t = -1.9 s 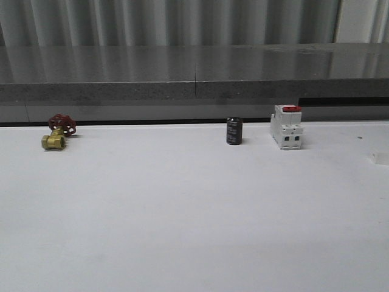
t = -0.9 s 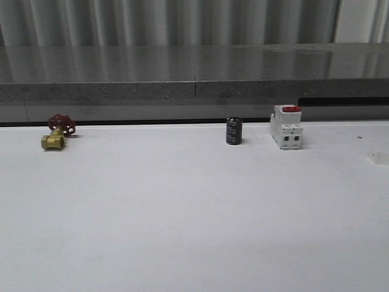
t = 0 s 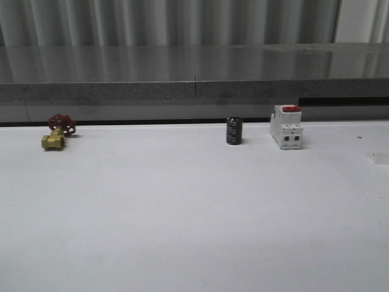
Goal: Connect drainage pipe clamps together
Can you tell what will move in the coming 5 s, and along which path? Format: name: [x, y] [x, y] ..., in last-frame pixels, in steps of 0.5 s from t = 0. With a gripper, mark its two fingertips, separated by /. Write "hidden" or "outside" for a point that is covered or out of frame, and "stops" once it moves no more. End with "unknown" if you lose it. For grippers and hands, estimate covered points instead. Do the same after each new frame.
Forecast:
white half-ring pipe clamp: hidden hidden hidden hidden hidden hidden [7, 109] [77, 150] [120, 182] [120, 185] [121, 187]
robot's left gripper: outside outside outside outside outside outside outside [74, 160]/[84, 160] [96, 183]/[106, 183] [96, 185]/[109, 185] [89, 160]/[125, 159]

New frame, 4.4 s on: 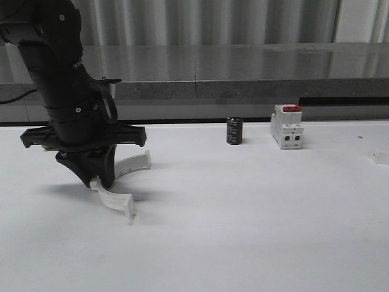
robot's left gripper: [97, 185]/[107, 185] [86, 178]/[122, 178] outside/[42, 78] outside outside outside outside stops

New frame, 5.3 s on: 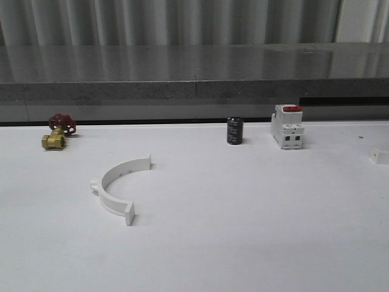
white half-ring pipe clamp: [381, 157] [382, 156] [383, 157] [342, 153] [257, 156] [192, 170] [174, 179] [170, 184] [167, 187] [164, 189] [163, 189]
robot's right gripper: outside outside outside outside [268, 140]/[282, 139] [199, 164]/[212, 164] [189, 170]/[202, 169] [187, 181]/[200, 181] [183, 183]/[197, 183] [182, 184]/[196, 184] [177, 184]/[201, 184]

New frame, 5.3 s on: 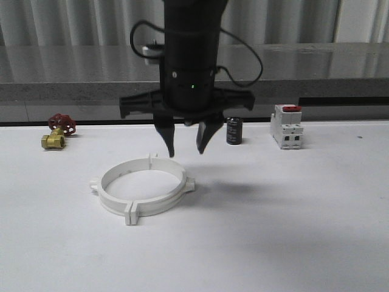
robot's right gripper: [172, 148]/[197, 147] [283, 60]/[311, 56] outside outside outside outside outside outside outside outside outside

